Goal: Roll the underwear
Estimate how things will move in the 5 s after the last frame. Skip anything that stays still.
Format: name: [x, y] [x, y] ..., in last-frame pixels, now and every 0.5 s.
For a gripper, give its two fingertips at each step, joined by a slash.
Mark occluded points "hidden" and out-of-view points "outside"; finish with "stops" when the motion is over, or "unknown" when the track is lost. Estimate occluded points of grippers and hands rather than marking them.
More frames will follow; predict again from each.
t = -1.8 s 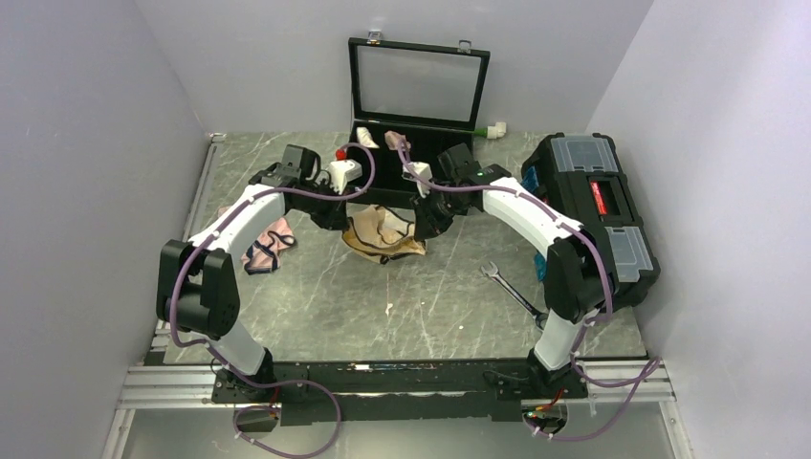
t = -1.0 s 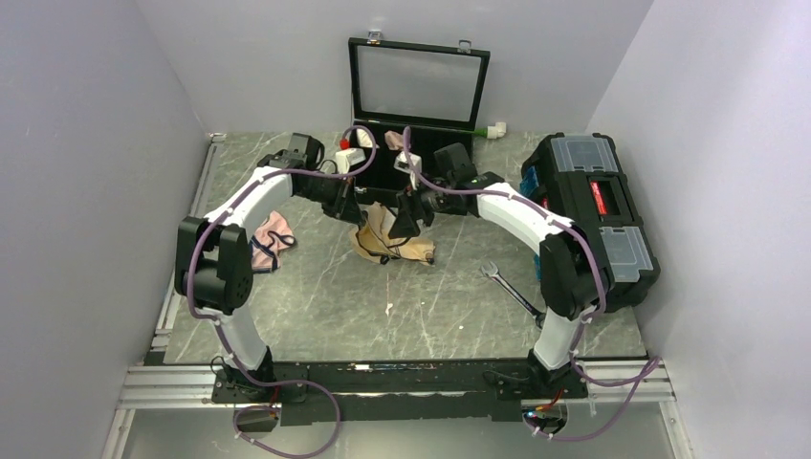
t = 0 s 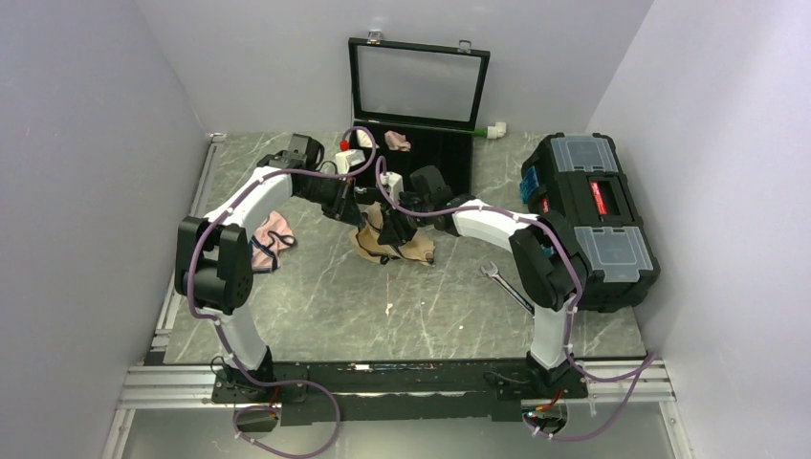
tan underwear with dark trim: [389, 237] [390, 234] [400, 222] [408, 213] stops
robot's left gripper: [366, 224]/[366, 224] [357, 216]/[369, 222] [343, 204]/[366, 222] [384, 249]/[395, 266] [391, 250]/[403, 266] [395, 251]/[404, 267] [398, 250]/[407, 266] [390, 245]/[400, 261] [389, 245]/[395, 253] [393, 249]/[393, 249] [387, 242]/[387, 242]
robot's right gripper: [378, 242]/[381, 238] [386, 221]/[386, 220] [409, 179]/[409, 179] [421, 176]/[422, 176] [422, 179]/[423, 179] [423, 179]/[423, 179] [422, 180]/[422, 180] [422, 180]/[423, 180] [422, 181]/[422, 181] [421, 181]/[422, 181] [428, 185]/[428, 185]

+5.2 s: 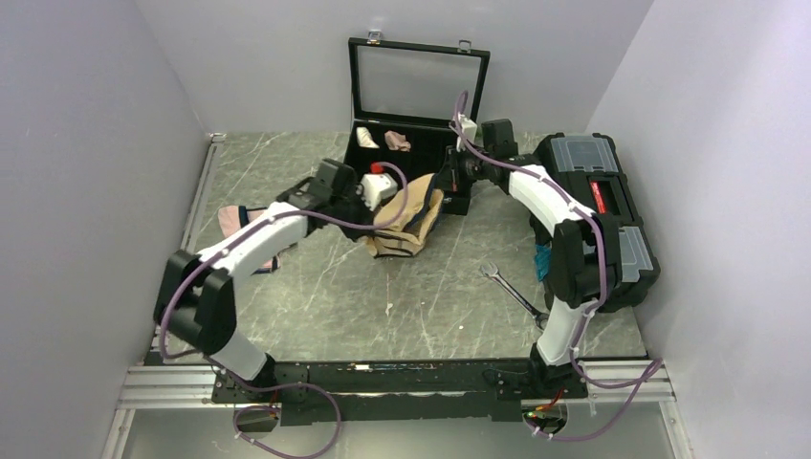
tan underwear with dark trim: [407, 218] [399, 206] [410, 250] [420, 291] [400, 283] [389, 278] stops
robot's left gripper: [374, 232]/[374, 232] [339, 210]/[339, 210] [354, 256]/[354, 256] [352, 296]/[352, 296] [337, 272]/[337, 272] [328, 264]/[330, 266] [311, 243]/[331, 257] [327, 253]/[343, 269] [331, 270]/[345, 281] stops
robot's right gripper: [433, 185]/[433, 185] [450, 177]/[451, 177] [463, 223]/[463, 222] [472, 246]/[473, 245] [428, 231]/[439, 225] [424, 220]/[438, 210] [429, 245]/[438, 235] [423, 253]/[431, 244] [428, 252]/[437, 243] [430, 252]/[440, 243] [427, 243]/[437, 234]

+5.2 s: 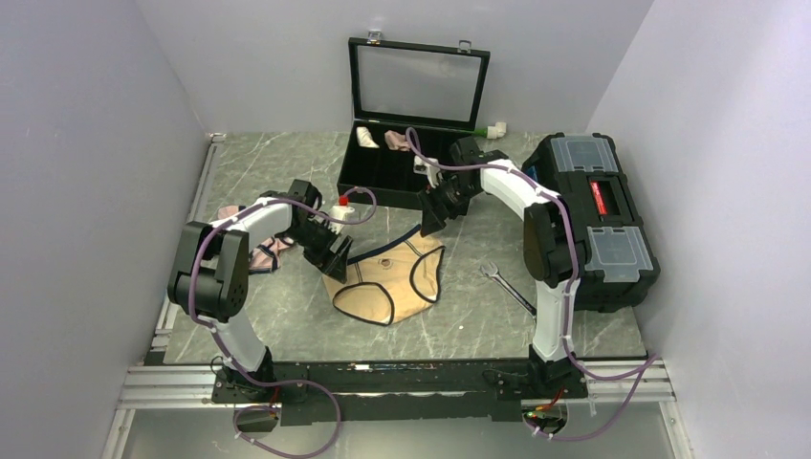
robot's left gripper: [331, 268]/[346, 280] [330, 265]/[345, 278] [327, 270]/[342, 284] [332, 260]/[344, 277] [339, 285]/[349, 304] [336, 287]/[345, 308] [337, 281]/[348, 304] [313, 256]/[331, 279] [308, 260]/[327, 281] stops
robot's right gripper: [421, 235]/[430, 225] [414, 245]/[422, 236] [414, 240]/[424, 230] [413, 234]/[423, 223] [420, 251]/[430, 240] [423, 251]/[433, 240] [418, 251]/[426, 238] [409, 252]/[418, 238] [425, 239]/[434, 230] stops

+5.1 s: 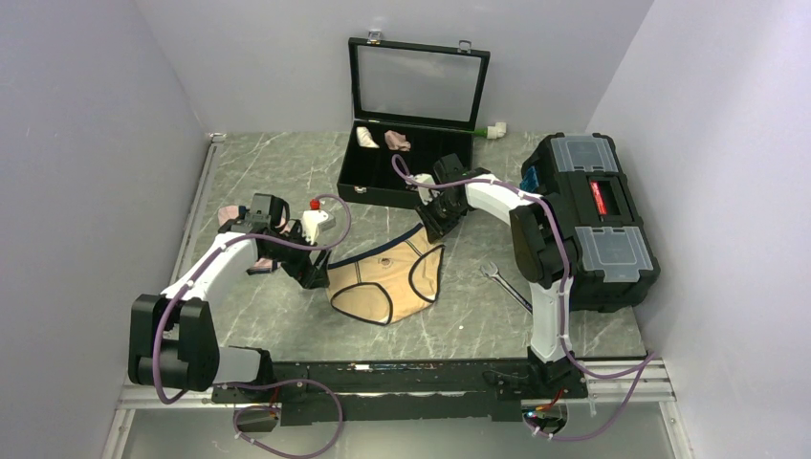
tan underwear with dark trim: [389, 278] [396, 272] [404, 267] [401, 268] [393, 272] [388, 273] stops
robot's left gripper: [312, 265]/[329, 283] [312, 264]/[329, 283] [311, 259]/[329, 278] [306, 254]/[326, 272] [273, 243]/[300, 254] [253, 243]/[282, 249] [252, 243]/[281, 249] [251, 245]/[281, 251] [252, 247]/[281, 253] [278, 235]/[302, 249] [353, 254]/[360, 281]
robot's right gripper: [429, 242]/[434, 238] [434, 239]/[434, 239] [455, 233]/[455, 233] [434, 226]/[434, 226] [389, 241]/[389, 240] [358, 264]/[358, 264] [354, 261]/[354, 261] [351, 265]/[352, 264] [341, 269]/[348, 263] [372, 253]/[380, 244] [421, 248]/[429, 240]

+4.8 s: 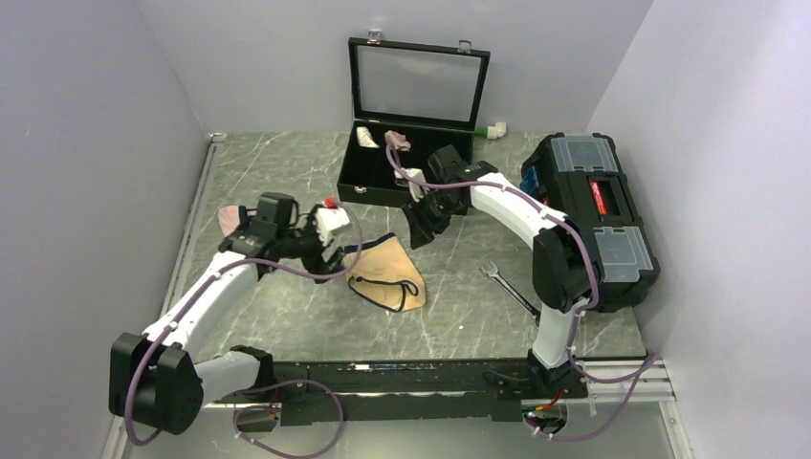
robot's left gripper: [333, 240]/[346, 269] [366, 265]/[370, 287] [362, 263]/[365, 277] [360, 263]/[364, 284] [358, 271]/[360, 281] [359, 277]/[359, 277] [355, 273]/[355, 273] [352, 271]/[352, 271] [348, 273]/[349, 278] [343, 275]/[344, 280] [340, 273]/[340, 276]
robot's right gripper: [411, 247]/[419, 239] [433, 246]/[440, 239] [433, 254]/[438, 247] [433, 256]/[438, 249] [434, 260]/[439, 253] [429, 277]/[432, 270] [428, 278]/[431, 271] [420, 287]/[422, 279] [408, 300]/[411, 295] stops

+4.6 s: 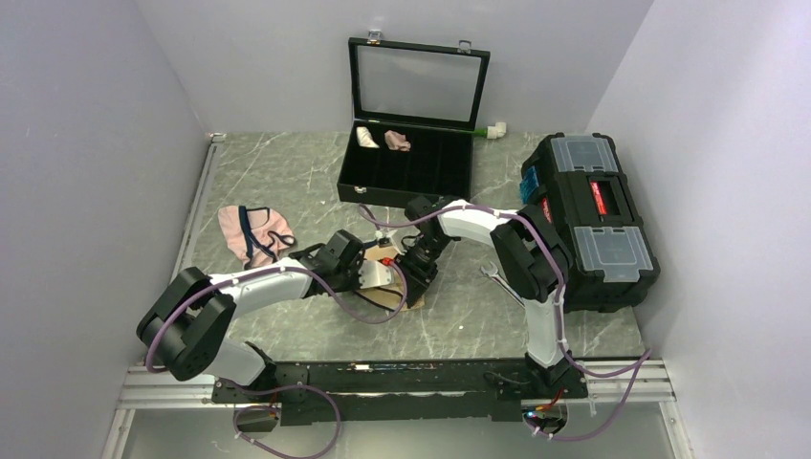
robot's left gripper: [343, 275]/[344, 279] [337, 269]/[339, 277] [326, 233]/[334, 243] [346, 251]/[351, 255] [348, 257]/[352, 258] [344, 254]/[348, 256] [347, 256]/[354, 259] [341, 243]/[350, 249] [299, 219]/[318, 228] [290, 218]/[313, 229] [290, 222]/[312, 233]
robot's right gripper: [410, 304]/[413, 298] [410, 305]/[414, 298] [407, 300]/[410, 292] [405, 301]/[407, 292] [401, 306]/[403, 298] [405, 312]/[408, 304] [408, 311]/[411, 303] [406, 300]/[409, 290] [404, 280]/[409, 266] [393, 287]/[398, 270] [389, 309]/[393, 294]

